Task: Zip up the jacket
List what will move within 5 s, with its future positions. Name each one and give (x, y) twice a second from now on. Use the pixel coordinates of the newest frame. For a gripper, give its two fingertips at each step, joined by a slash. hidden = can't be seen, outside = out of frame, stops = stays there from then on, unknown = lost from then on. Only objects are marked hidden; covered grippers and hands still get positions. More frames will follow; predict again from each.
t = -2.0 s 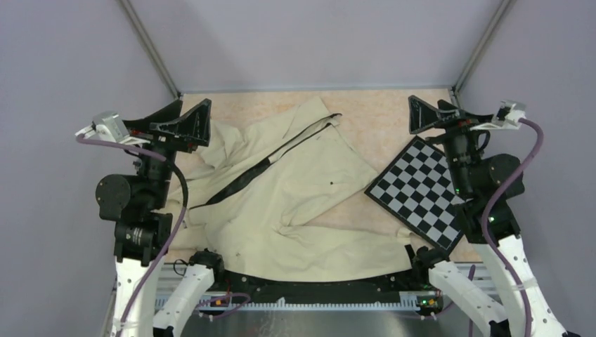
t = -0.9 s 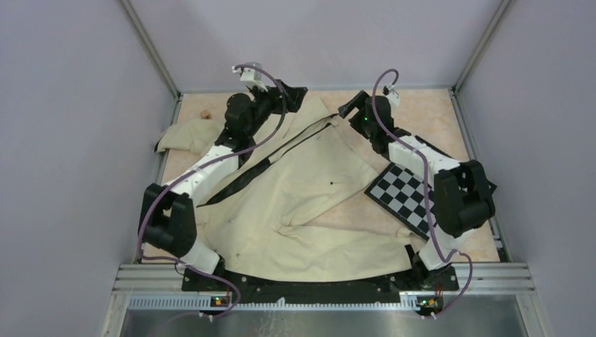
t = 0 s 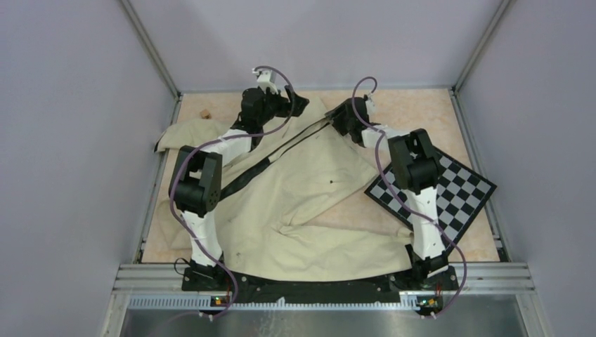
robot's left gripper: (289, 99)/(307, 100) (295, 104)/(312, 105) (298, 105)/(315, 105) (305, 101)/(319, 102) (315, 111)/(321, 111) (320, 114)/(323, 114) (321, 110)/(324, 109) (319, 107)/(320, 106) (321, 109)/(322, 107) stops
robot's right gripper: (328, 115)/(334, 123) (332, 113)/(336, 119) (332, 114)/(332, 114) (330, 108)/(330, 108) (328, 105)/(328, 105) (326, 103)/(326, 104) (325, 102)/(325, 102) (324, 102)/(325, 102) (323, 102)/(323, 102) (323, 103)/(323, 103) (324, 103)/(329, 105)

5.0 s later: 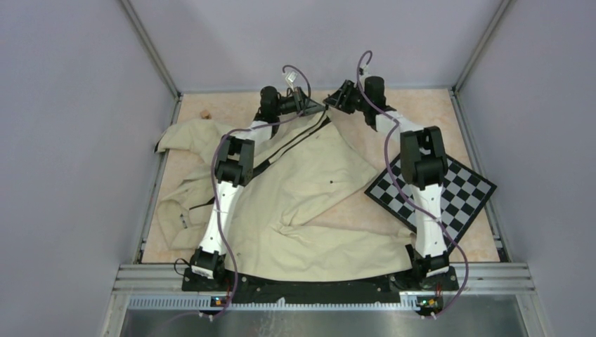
robot's left gripper: (323, 108)/(323, 108) (320, 106)/(320, 106) (320, 107)/(320, 107) (321, 109)/(321, 109) (321, 109)/(321, 109) (321, 115)/(321, 115) stops
robot's right gripper: (325, 102)/(330, 105) (340, 126)/(347, 130) (336, 127)/(339, 129) (332, 125)/(334, 125) (332, 127)/(332, 127) (330, 130)/(330, 130) (329, 129)/(329, 129) (330, 126)/(330, 126) (335, 129)/(339, 131) (334, 126)/(337, 128) (332, 126)/(334, 127)

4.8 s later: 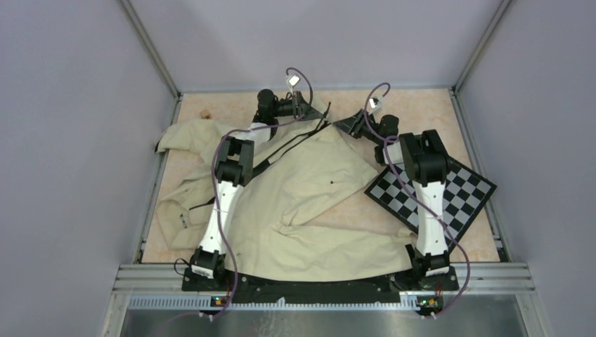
robot's left gripper: (322, 115)/(322, 115) (322, 115)/(322, 115) (321, 121)/(321, 121) (321, 124)/(321, 124) stops

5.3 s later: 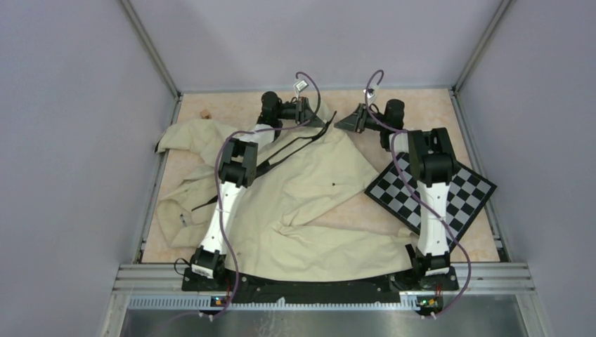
robot's left gripper: (325, 125)/(325, 125) (325, 125)/(325, 125) (325, 125)/(325, 125) (325, 125)/(325, 125) (325, 125)/(325, 125) (325, 125)/(325, 125) (325, 125)/(325, 125) (324, 125)/(323, 125) (308, 107)/(319, 105) (332, 98)/(340, 104) (330, 106)/(337, 115)

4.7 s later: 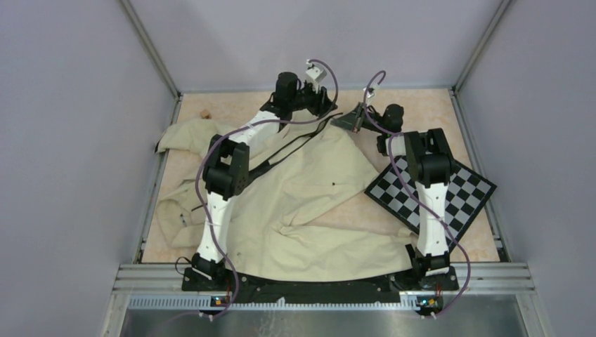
robot's left gripper: (331, 101)/(337, 107) (329, 106)/(337, 116) (330, 109)/(336, 116) (334, 110)/(339, 116) (332, 117)/(332, 117) (325, 118)/(325, 118) (326, 113)/(326, 113) stops

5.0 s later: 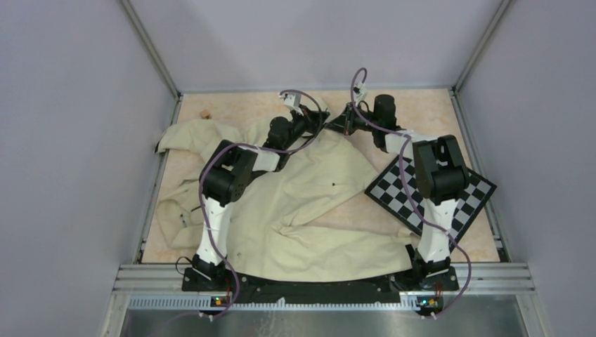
robot's left gripper: (328, 112)/(328, 112) (329, 117)/(329, 117) (318, 130)/(318, 130) (322, 121)/(322, 121) (324, 121)/(325, 121) (325, 120)/(325, 120) (314, 127)/(321, 127) (305, 139)/(319, 136) (304, 132)/(317, 131) (312, 141)/(318, 140) (316, 140)/(316, 140)
robot's right gripper: (325, 126)/(325, 126) (334, 126)/(334, 126) (352, 113)/(352, 113) (336, 128)/(342, 125) (324, 138)/(327, 135) (324, 137)/(324, 137) (324, 132)/(324, 132) stops

